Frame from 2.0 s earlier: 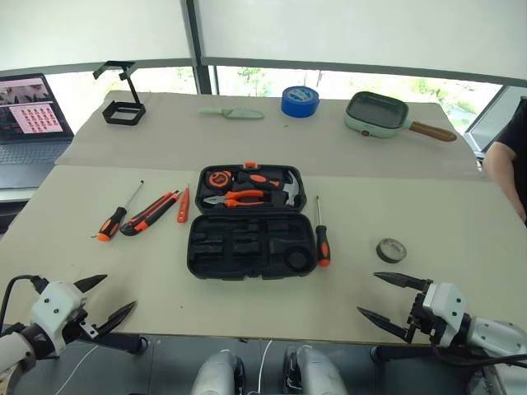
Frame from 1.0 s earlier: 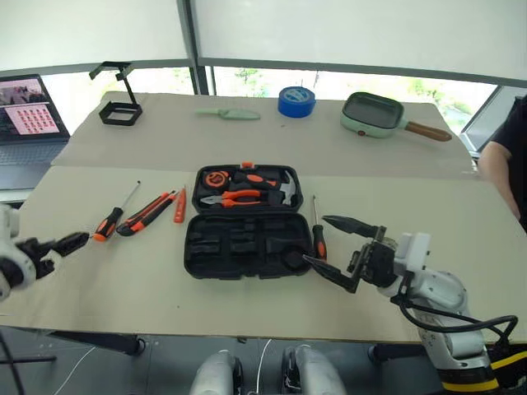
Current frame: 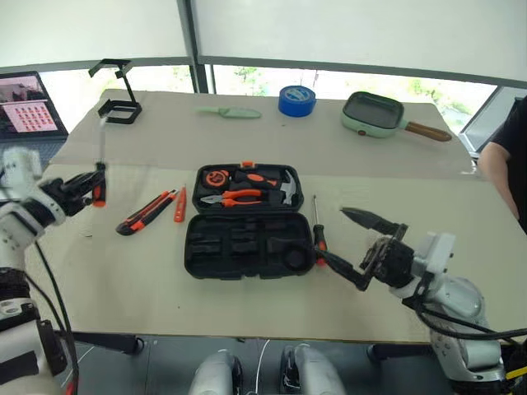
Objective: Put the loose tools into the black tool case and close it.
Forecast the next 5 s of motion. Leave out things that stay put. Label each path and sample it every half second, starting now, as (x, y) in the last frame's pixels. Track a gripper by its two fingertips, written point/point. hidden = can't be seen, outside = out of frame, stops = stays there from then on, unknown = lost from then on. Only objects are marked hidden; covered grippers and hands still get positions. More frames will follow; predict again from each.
black and orange screwdriver: (100, 170) (228, 226) (239, 223) (245, 222) (245, 223) (243, 224) stops
left gripper: (103, 171)/(105, 177) (216, 226)/(215, 233) (230, 222)/(228, 228) (237, 219)/(236, 225) (245, 213)/(244, 222) (226, 219)/(228, 240) (207, 225)/(211, 258) (203, 227)/(208, 268) (201, 225)/(209, 265) (200, 226)/(210, 266) (204, 227)/(213, 268)
right gripper: (339, 209)/(314, 249) (365, 211)/(338, 246) (350, 224)/(325, 258) (344, 231)/(320, 267) (349, 237)/(326, 272) (373, 248)/(348, 278) (397, 259)/(370, 284) (383, 237)/(357, 257) (343, 232)/(321, 245) (339, 240)/(321, 248) (337, 236)/(329, 243)

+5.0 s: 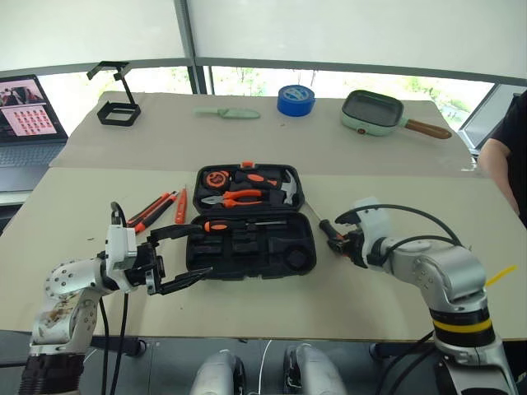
black and orange screwdriver: (328, 228) (317, 171) (257, 226) (258, 229) (260, 231) (261, 231) (263, 232) (264, 232) stops
left gripper: (204, 227)/(213, 268) (194, 224)/(207, 263) (163, 228)/(183, 263) (170, 227)/(189, 263) (171, 229)/(191, 263) (148, 235)/(172, 263) (108, 243)/(140, 263) (73, 259)/(108, 267) (116, 235)/(142, 240) (158, 210)/(177, 214) (176, 199)/(189, 202)
right gripper: (337, 236)/(329, 243) (328, 175)/(318, 188) (273, 222)/(273, 231) (275, 224)/(275, 233) (268, 214)/(268, 222) (274, 215)/(270, 225) (292, 210)/(283, 230) (330, 214)/(316, 243) (333, 207)/(316, 241) (337, 200)/(317, 239) (332, 193)/(312, 234)

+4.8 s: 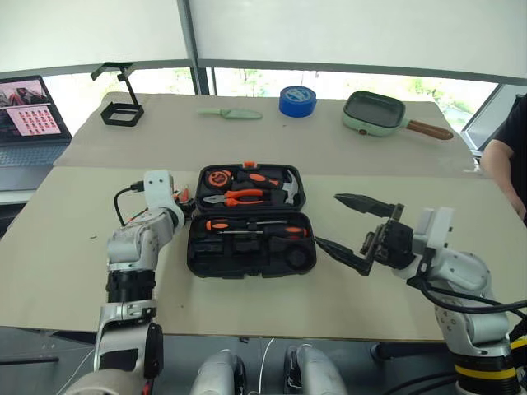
orange voltage tester pen: (182, 205) (181, 204) (186, 179) (224, 226) (231, 238) stops
left gripper: (176, 200)/(190, 202) (177, 199)/(186, 200) (184, 179)/(192, 181) (227, 220)/(226, 233) (228, 231)/(225, 243) (231, 233)/(230, 244) (237, 207)/(236, 213) (243, 231)/(242, 236) (228, 216)/(232, 228) (96, 249)/(127, 255) (99, 213)/(132, 220)
right gripper: (333, 196)/(314, 237) (330, 188)/(309, 229) (334, 175)/(313, 220) (321, 204)/(310, 252) (319, 221)/(307, 266) (318, 224)/(306, 268) (317, 235)/(308, 280) (317, 231)/(309, 276) (327, 228)/(316, 268) (337, 218)/(320, 257) (328, 217)/(311, 258)

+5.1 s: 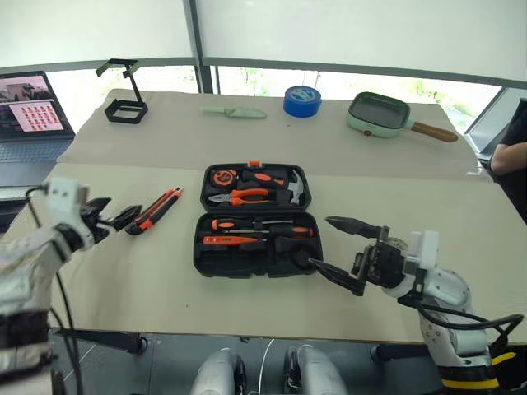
black tool case: (258, 221) (258, 221) (258, 221) (252, 222) (255, 222) (260, 228) stops
orange voltage tester pen: (232, 240) (232, 240) (232, 240) (232, 240) (232, 240) (236, 248) stops
orange and black utility knife: (155, 211) (154, 209) (194, 227) (238, 251) (243, 255) (249, 267) (250, 269) (251, 271) (254, 272) (250, 271) (249, 271)
left gripper: (111, 198)/(142, 206) (141, 197)/(159, 205) (201, 216)/(202, 232) (244, 241)/(246, 258) (248, 245)/(251, 263) (253, 257)/(257, 273) (249, 253)/(253, 259) (251, 258)/(250, 263) (256, 256)/(255, 262) (215, 239)/(220, 274) (233, 229)/(235, 272)
right gripper: (324, 218)/(308, 259) (326, 219)/(307, 259) (345, 219)/(324, 259) (362, 234)/(349, 277) (358, 237)/(344, 279) (350, 235)/(336, 277) (346, 235)/(332, 276) (347, 236)/(332, 276) (372, 248)/(353, 283) (443, 286)/(411, 311) (409, 244)/(388, 271)

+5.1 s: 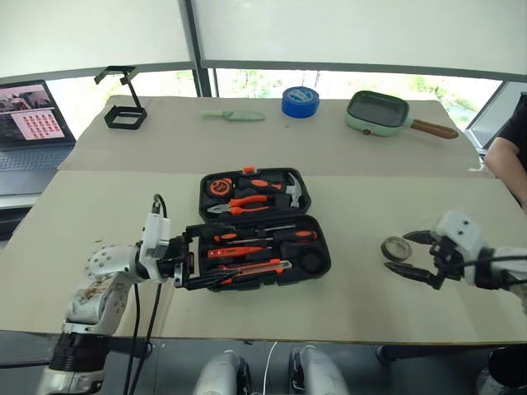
black tool case: (261, 230) (261, 230) (261, 230) (261, 230) (261, 230) (261, 230) (258, 230) (267, 246) (270, 249) stops
black and orange screwdriver: (251, 230) (251, 230) (251, 230) (251, 230) (251, 230) (251, 230) (248, 232) (257, 246) stops
black and orange screwdriver: (278, 237) (278, 237) (278, 237) (278, 237) (278, 237) (278, 237) (274, 238) (284, 258) stops
orange voltage tester pen: (236, 251) (236, 251) (236, 251) (236, 251) (236, 251) (236, 251) (234, 252) (238, 263) (240, 268) stops
orange and black utility knife: (249, 271) (249, 271) (249, 271) (249, 271) (252, 272) (251, 272) (249, 272) (249, 287) (251, 292) stops
small black tape roll: (396, 249) (399, 251) (322, 231) (315, 254) (315, 259) (313, 259) (310, 259) (315, 291) (319, 295) stops
left gripper: (236, 228)/(238, 272) (236, 227)/(240, 272) (235, 233)/(239, 281) (222, 249)/(226, 295) (215, 239)/(221, 281) (189, 211)/(194, 215) (203, 224)/(204, 228) (214, 227)/(216, 231) (196, 225)/(206, 235) (198, 215)/(211, 224) (224, 210)/(224, 215)
right gripper: (403, 236)/(384, 264) (397, 249)/(385, 258) (319, 231)/(313, 242) (316, 254)/(308, 265) (308, 253)/(306, 278) (331, 211)/(328, 217) (310, 214)/(308, 218) (322, 237)/(321, 243) (345, 230)/(339, 246) (354, 211)/(340, 225) (329, 213)/(327, 218)

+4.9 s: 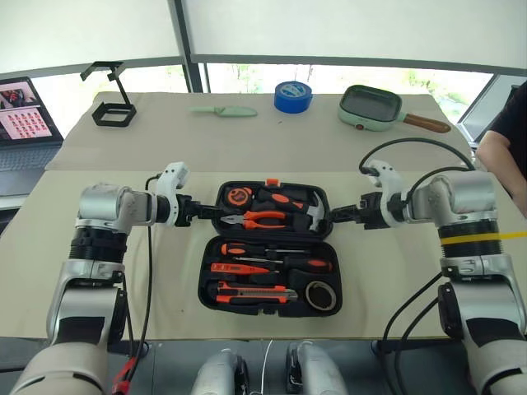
black tool case: (270, 249) (271, 249) (273, 232) (271, 256) (276, 281) (276, 281) (265, 263) (254, 244) (251, 247) stops
orange and black utility knife: (252, 292) (254, 291) (255, 281) (253, 301) hidden hidden hidden hidden hidden hidden hidden
small black tape roll: (319, 295) (321, 294) (322, 281) (322, 296) hidden hidden hidden hidden hidden hidden hidden
left gripper: (224, 210)/(224, 215) (226, 211)/(226, 216) (218, 204)/(219, 209) (200, 229)/(203, 234) (160, 245)/(175, 267) (216, 227)/(217, 230) (216, 210)/(217, 213) (216, 193)/(217, 196) (268, 235)/(268, 239) (269, 241)/(269, 245) (268, 241)/(268, 245)
right gripper: (329, 212)/(328, 217) (326, 216)/(324, 221) (329, 206)/(328, 211) (335, 230)/(332, 235) (373, 265)/(364, 286) (327, 324)/(325, 328) (319, 292)/(317, 295) (311, 259)/(310, 263) (303, 279)/(302, 281) (284, 277)/(283, 281) (276, 279)/(275, 282)

